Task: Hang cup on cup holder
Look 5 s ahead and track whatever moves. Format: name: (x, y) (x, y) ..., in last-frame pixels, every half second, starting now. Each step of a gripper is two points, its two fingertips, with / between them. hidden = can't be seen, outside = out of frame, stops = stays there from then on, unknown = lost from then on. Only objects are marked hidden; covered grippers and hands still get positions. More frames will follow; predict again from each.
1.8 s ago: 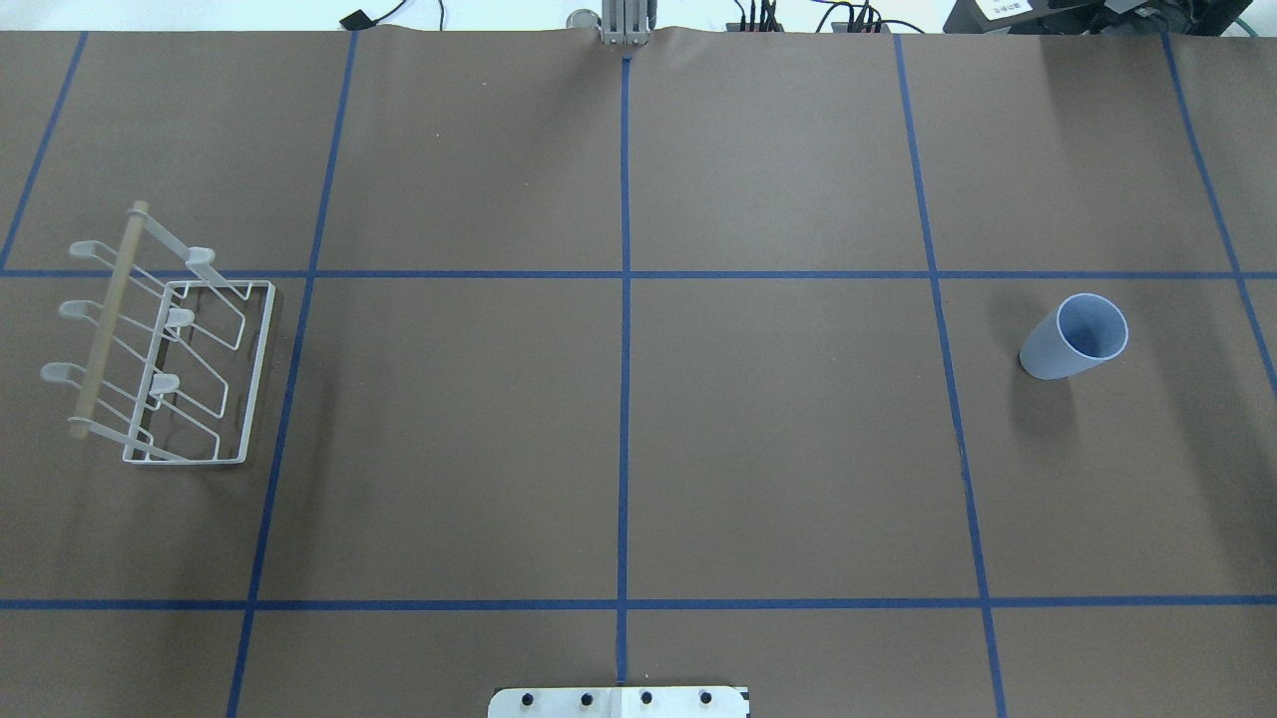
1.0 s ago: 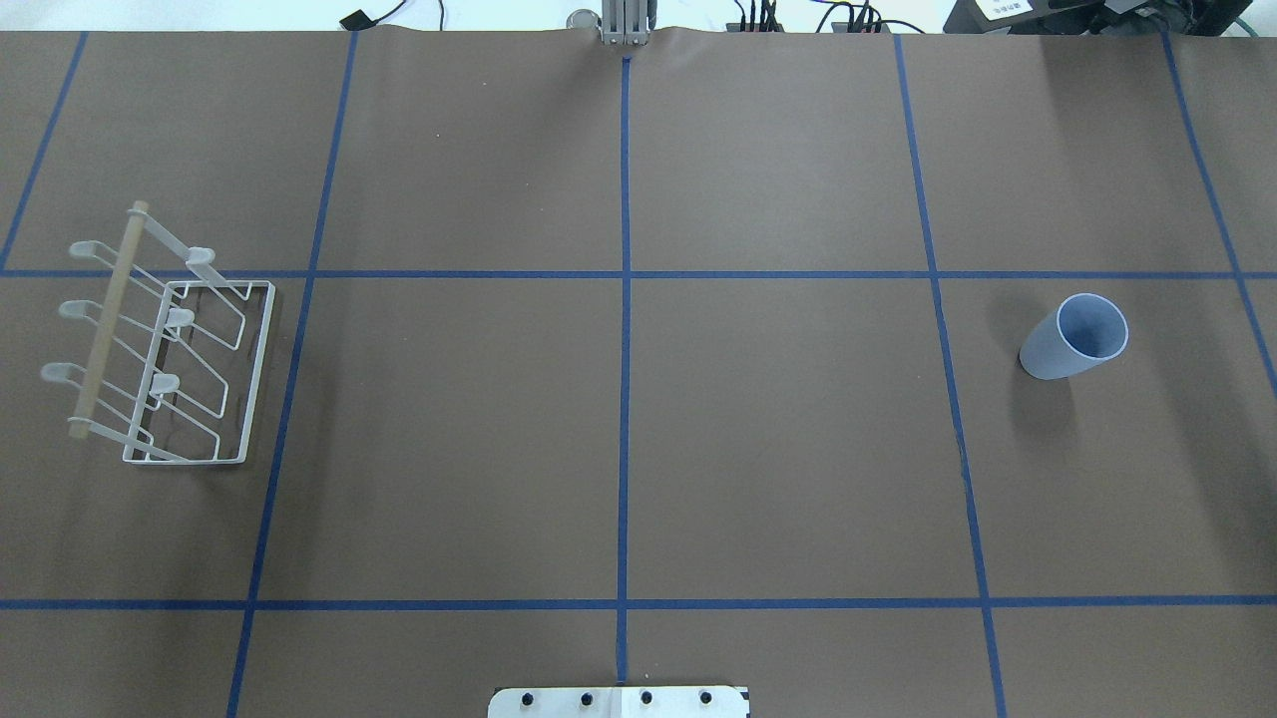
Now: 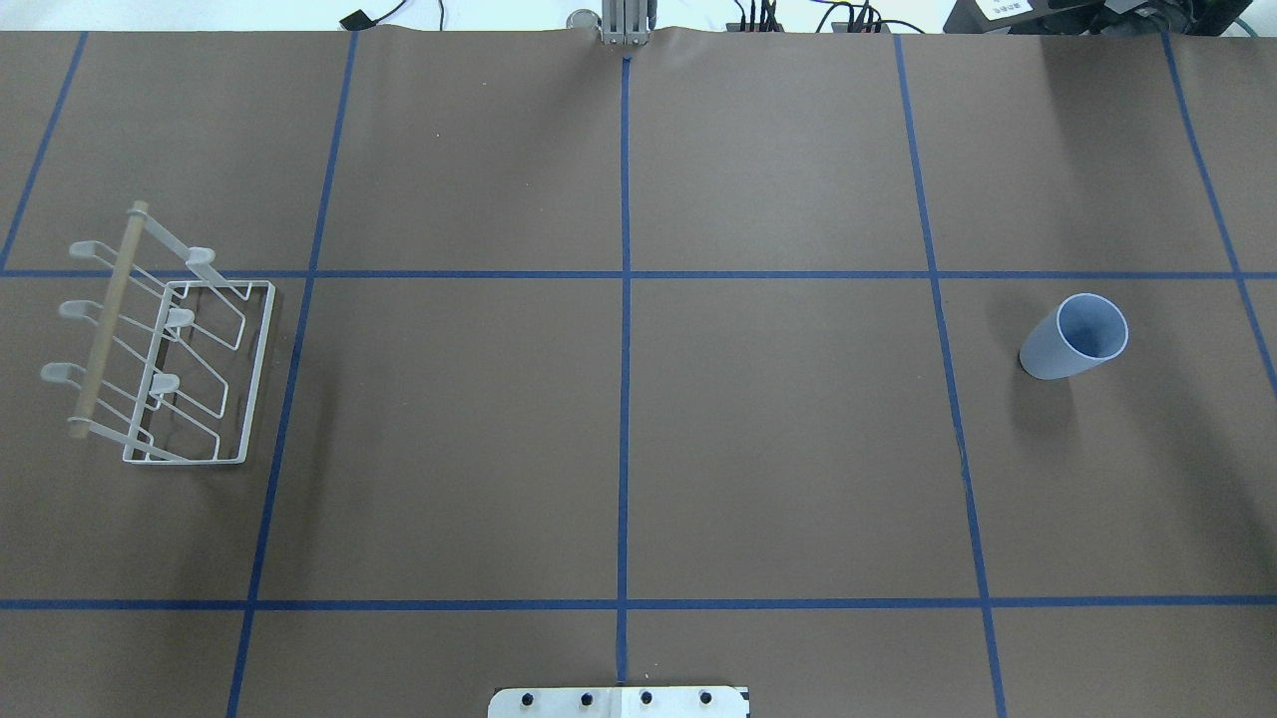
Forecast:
light blue cup: (1073, 337) (1073, 337) (1073, 337) (1073, 337) (1073, 337) (1073, 337) (1073, 337) (1067, 333) (1051, 298) (991, 222) (885, 143)
robot's left gripper: outside outside outside outside outside outside outside outside outside outside outside/(32, 133)
robot's right gripper: outside (1238, 266)/outside (1130, 274)/(1184, 256) (1083, 293)/(1138, 279) (1077, 310)/(1132, 297) (1086, 321)/(1127, 311) (1087, 335)/(1118, 328) (1093, 328)/(1096, 327) (1091, 307)/(1094, 307) (1012, 211)/(1014, 212) (921, 166)/(923, 168)

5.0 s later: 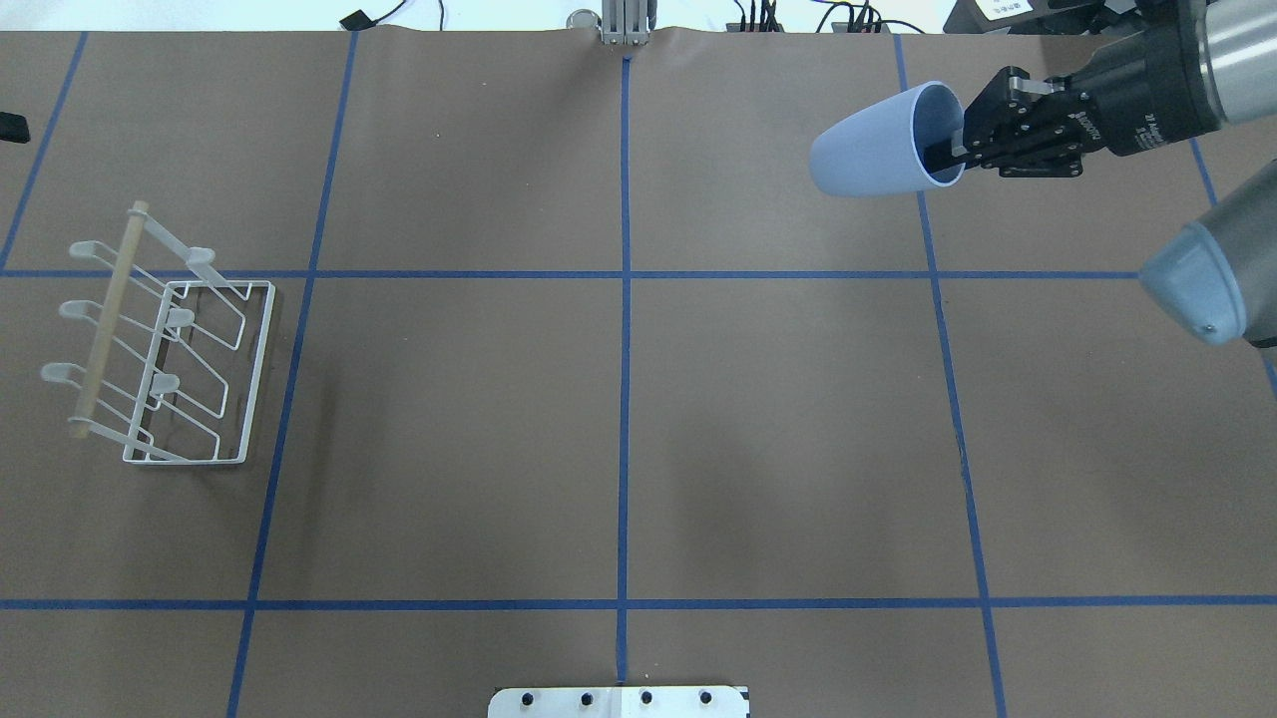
light blue cup: (888, 142) (789, 193) (706, 250) (685, 295) (692, 310) (692, 301) (698, 302) (704, 304) (710, 305) stops
robot's left gripper: outside/(27, 134) (202, 182)/(225, 113) (429, 282)/(465, 202) (510, 261)/(543, 156) (537, 242)/(558, 130) (574, 260)/(582, 154) (600, 294)/(609, 189) (606, 298)/(615, 187) (613, 295)/(619, 182) (621, 300)/(627, 195) (623, 307)/(630, 201)
robot's right gripper: (923, 166)/(926, 168) (846, 204)/(848, 207) (741, 301)/(742, 305) (728, 338)/(729, 342) stops

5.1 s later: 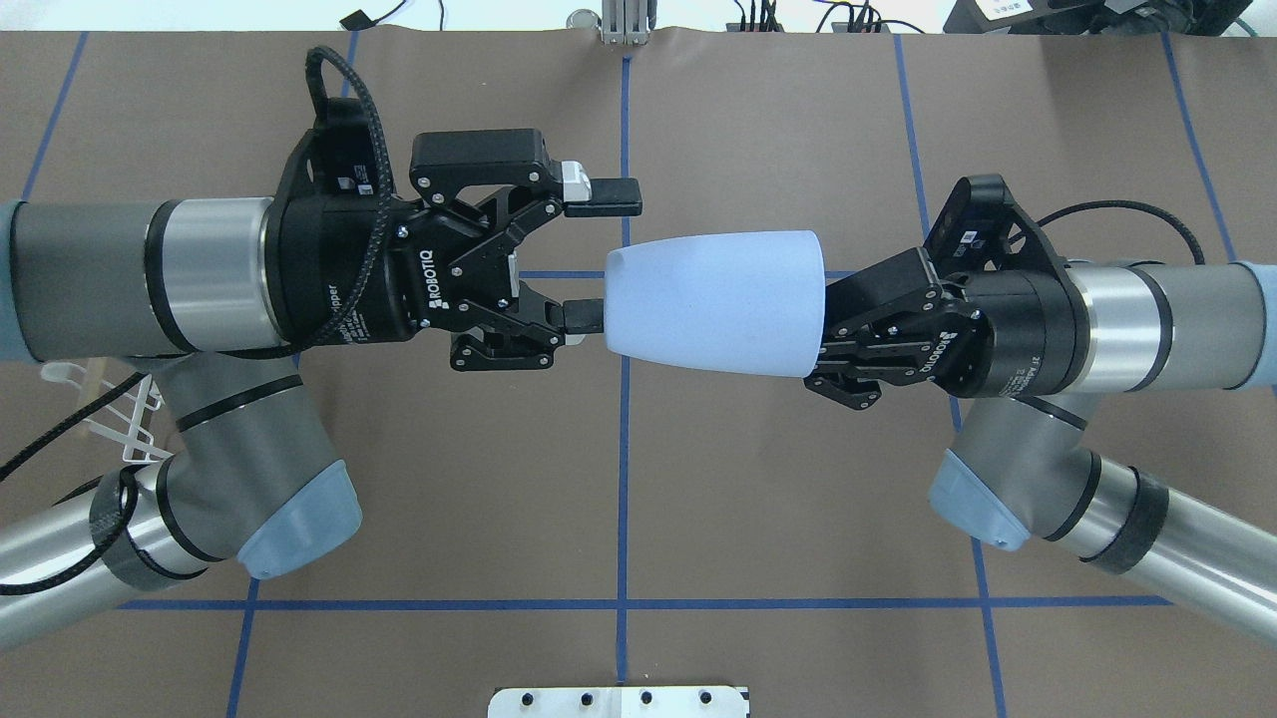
light blue cup: (716, 303) (719, 297) (721, 291) (725, 281) (728, 275) (728, 275) (724, 273) (718, 270) (702, 253) (649, 235) (579, 216)
robot's left gripper: (624, 307)/(632, 203) (632, 307)/(639, 216) (634, 306)/(642, 219) (638, 302)/(645, 223) (638, 302)/(645, 225) (638, 305)/(644, 225) (634, 304)/(640, 224) (630, 301)/(635, 220) (610, 274)/(615, 195) (566, 228)/(587, 158) (505, 220)/(548, 168)
robot's right gripper: (737, 342)/(735, 346) (737, 338)/(735, 342) (736, 330)/(734, 334) (735, 322)/(734, 327) (748, 290)/(732, 343) (770, 272)/(740, 361) (783, 279)/(754, 365) (833, 288)/(798, 370) (952, 234)/(908, 313) (1017, 156)/(993, 227) (1090, 89)/(1094, 153)

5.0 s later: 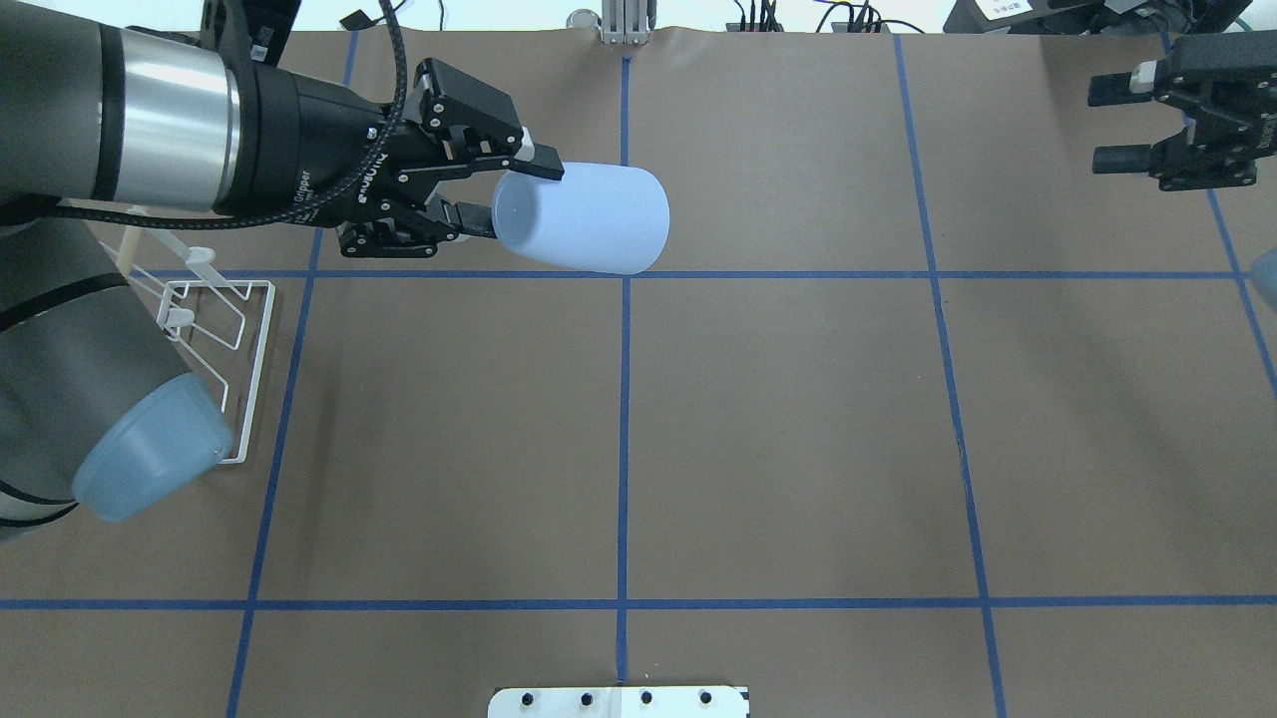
light blue cup: (583, 217) (472, 180) (364, 147) (259, 143) (193, 169) (190, 183) (193, 185) (203, 194) (196, 200) (184, 208) (182, 216)
robot's left gripper: (508, 221)/(550, 168) (406, 175)/(458, 135) (300, 129)/(358, 103) (184, 107)/(248, 94) (125, 137)/(194, 134) (129, 153)/(196, 152) (139, 153)/(203, 153) (150, 163)/(212, 161) (146, 169)/(208, 167) (132, 177)/(193, 175) (130, 185)/(191, 183)
robot's right gripper: (1087, 92)/(1091, 156) outside/(1224, 53) outside outside outside outside stops

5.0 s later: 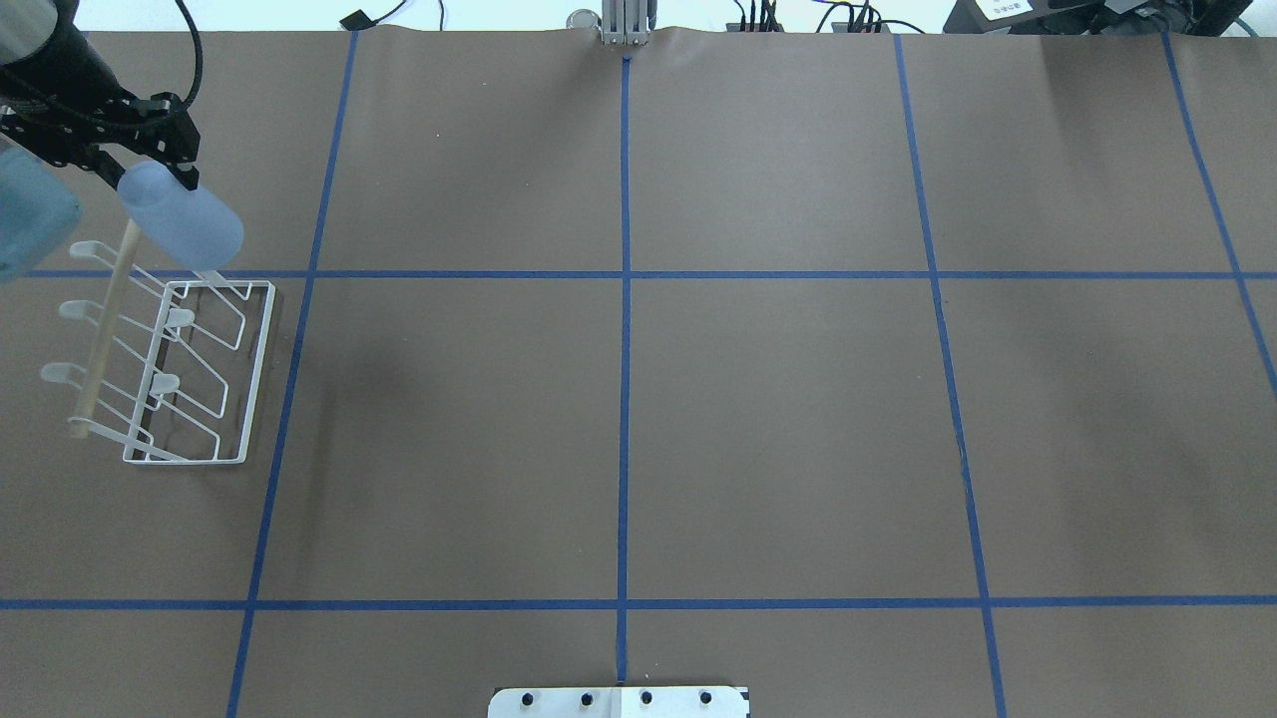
light blue cup: (182, 215) (182, 223) (214, 261) (231, 281) stops
robot's left gripper: (130, 185)/(191, 183) (132, 192)/(193, 190) (121, 190)/(200, 187) (100, 179)/(189, 181) outside/(32, 146) outside outside outside outside stops

